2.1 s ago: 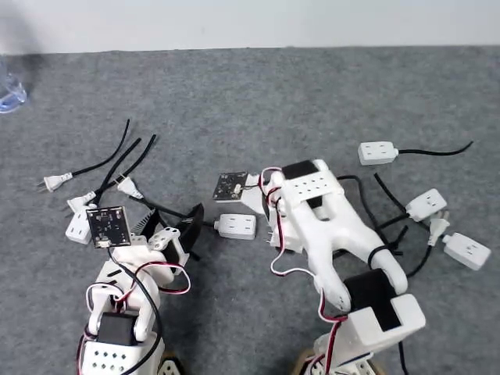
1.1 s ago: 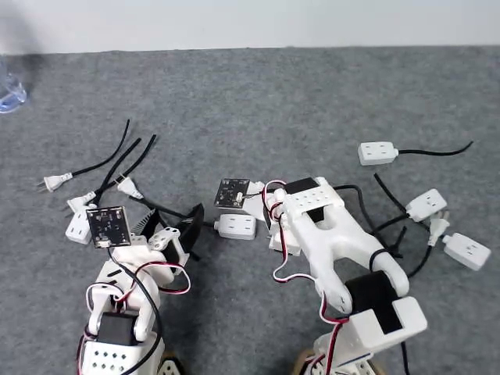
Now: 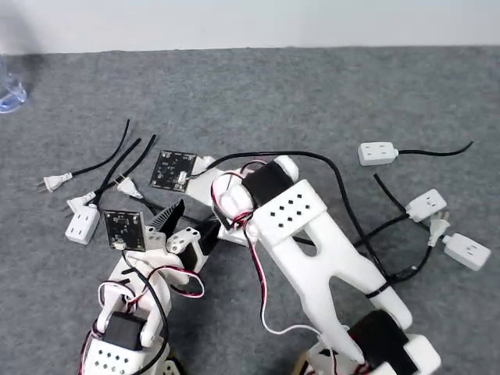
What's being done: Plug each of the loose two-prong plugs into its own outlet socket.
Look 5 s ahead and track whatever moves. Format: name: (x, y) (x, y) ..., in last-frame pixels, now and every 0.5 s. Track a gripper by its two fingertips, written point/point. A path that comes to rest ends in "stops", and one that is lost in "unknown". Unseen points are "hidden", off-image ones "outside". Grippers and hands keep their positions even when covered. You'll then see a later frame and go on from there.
left gripper: (182, 200)/(223, 209) (182, 200)/(223, 209) (177, 202)/(219, 209) (170, 203)/(212, 208) (150, 208)/(193, 203) (142, 209)/(185, 201) stops
right gripper: (247, 229)/(253, 217) (247, 228)/(253, 216) (244, 223)/(250, 211) (246, 223)/(252, 211) (253, 222)/(260, 210) (256, 220)/(262, 209) (251, 222)/(258, 211) (247, 225)/(255, 214) (244, 215)/(257, 193) (238, 185)/(264, 135) (265, 155)/(322, 92)

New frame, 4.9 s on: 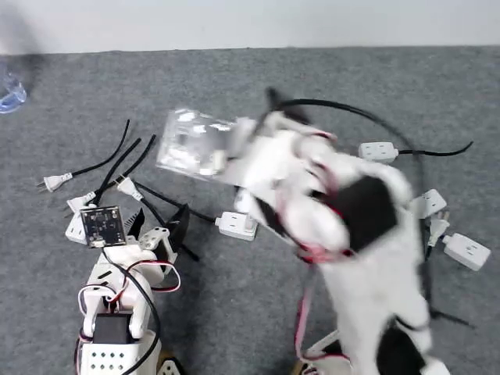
left gripper: (142, 209)/(186, 204) (138, 211)/(183, 208) (135, 222)/(181, 223) (129, 212)/(172, 229) (109, 160)/(147, 205) (220, 208)/(225, 248) (227, 211)/(226, 247) (213, 197)/(214, 227) (185, 171)/(192, 194) (123, 111)/(146, 116) (145, 74)/(166, 82)
right gripper: (233, 160)/(270, 89) (333, 178)/(420, 139) (330, 235)/(395, 216) (317, 248)/(369, 231) (314, 248)/(374, 221) (318, 246)/(381, 220) stops

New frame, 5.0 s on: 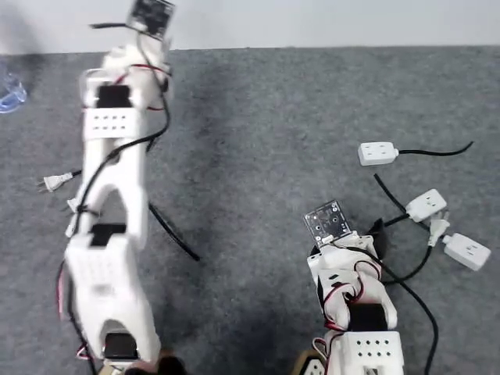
left gripper: (145, 74)/(166, 82) (168, 95)/(202, 105) (125, 104)/(161, 120) (16, 139)/(45, 155) (15, 186)/(45, 203) (46, 208)/(78, 228) (62, 219)/(95, 240) (66, 223)/(100, 241) (62, 220)/(89, 237) (53, 218)/(78, 237) (48, 214)/(74, 235)

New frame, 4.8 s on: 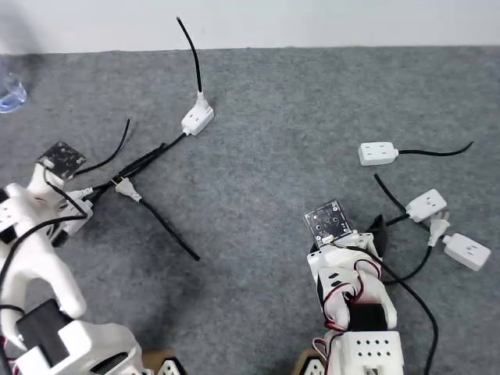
white outlet socket with black cord: (76, 219) (76, 219) (78, 219) (80, 220) hidden hidden hidden (252, 241) (255, 245) stops
white two-prong plug with black cord: (127, 189) (127, 189) (127, 190) (126, 192) (140, 185) (164, 172) stops
left gripper: (41, 216)/(66, 238) (59, 209)/(87, 230) (63, 210)/(88, 231) (67, 211)/(89, 232) (67, 212)/(87, 234) (64, 215)/(83, 237) (170, 208)/(185, 229) (237, 224)/(249, 246) (247, 235)/(258, 259) (249, 225)/(269, 257) (214, 227)/(241, 252)
right gripper: (316, 243)/(381, 215) (316, 243)/(381, 215) (315, 243)/(380, 215) (314, 243)/(379, 214) (314, 243)/(379, 214) (314, 243)/(379, 214) (335, 240)/(403, 226) (358, 235)/(425, 239) (363, 234)/(429, 242) (363, 234)/(429, 242) (374, 240)/(438, 249)

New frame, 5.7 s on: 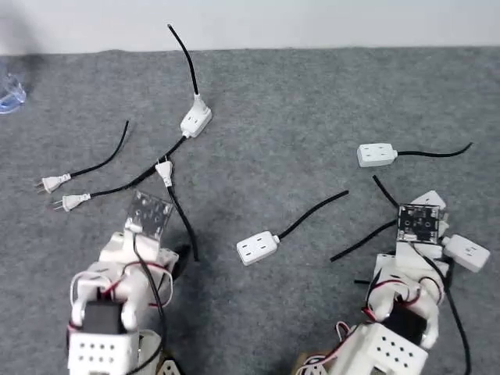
white outlet socket with black cord: (425, 206) (425, 206) (425, 206) (423, 208) (405, 207) hidden hidden (405, 207) (405, 207) hidden hidden
white outlet socket with black cord: (466, 253) (466, 253) hidden hidden (424, 245) hidden (424, 245) (424, 245) (424, 245) hidden hidden
left gripper: (152, 234)/(189, 245) (156, 236)/(192, 249) (156, 237)/(192, 251) (194, 246)/(226, 269) (208, 252)/(237, 280) (214, 257)/(239, 288) (219, 256)/(245, 289) (173, 223)/(213, 248) (183, 212)/(224, 237) (231, 228)/(259, 258) (232, 237)/(254, 267)
right gripper: (393, 250)/(453, 260) (409, 234)/(457, 246) (423, 230)/(457, 241) (429, 230)/(447, 235) (414, 223)/(429, 227) (366, 191)/(380, 191) (327, 213)/(341, 209) (324, 210)/(338, 206) (338, 203)/(352, 200) (357, 197)/(371, 196) (353, 199)/(367, 198)

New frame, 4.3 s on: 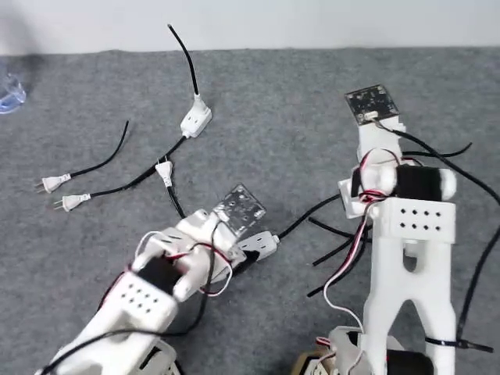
white outlet socket with black cord: (257, 248) (257, 248) (256, 246) (255, 245) (250, 237) (246, 230) stops
left gripper: (228, 223)/(259, 253) (234, 237)/(258, 266) (229, 236)/(249, 267) (228, 235)/(245, 265) (221, 225)/(235, 253) (204, 222)/(220, 247) (174, 231)/(201, 252) (149, 237)/(185, 255) (147, 233)/(187, 250) stops
right gripper: (359, 195)/(373, 195) (353, 199)/(367, 198) (353, 199)/(367, 198) (353, 199)/(367, 198) (353, 199)/(367, 198) (345, 209)/(358, 206) (325, 234)/(333, 226) (304, 255)/(309, 243) (284, 260)/(288, 247) (282, 258)/(287, 245) (284, 246)/(291, 232)

